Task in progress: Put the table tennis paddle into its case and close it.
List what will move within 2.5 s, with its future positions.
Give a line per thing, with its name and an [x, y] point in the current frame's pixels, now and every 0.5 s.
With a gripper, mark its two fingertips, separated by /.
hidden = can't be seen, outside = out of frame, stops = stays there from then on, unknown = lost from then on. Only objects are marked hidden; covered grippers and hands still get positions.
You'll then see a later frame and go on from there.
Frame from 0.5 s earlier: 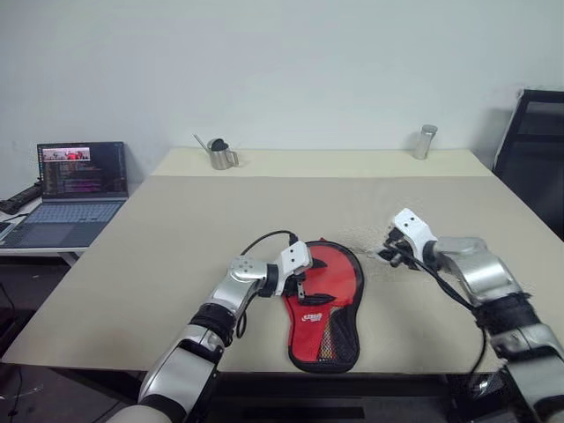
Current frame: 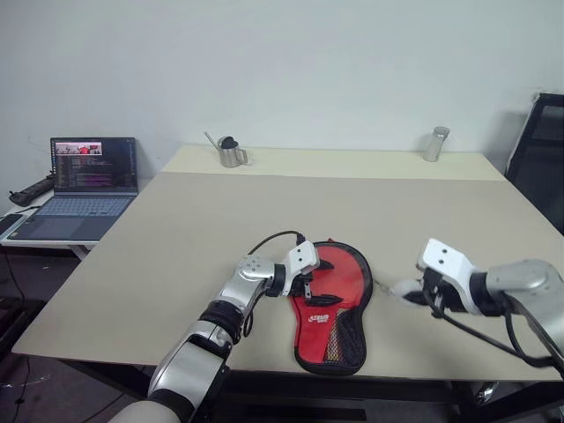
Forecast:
white pom-pom zipper pull: [404, 292] [414, 353] [408, 411] [402, 415] [355, 395] [356, 389]
right gripper: [403, 297]/[409, 287] [410, 363]/[416, 348] [408, 421]/[412, 408] [401, 421]/[405, 411] [377, 389]/[384, 349] [364, 338]/[374, 298]

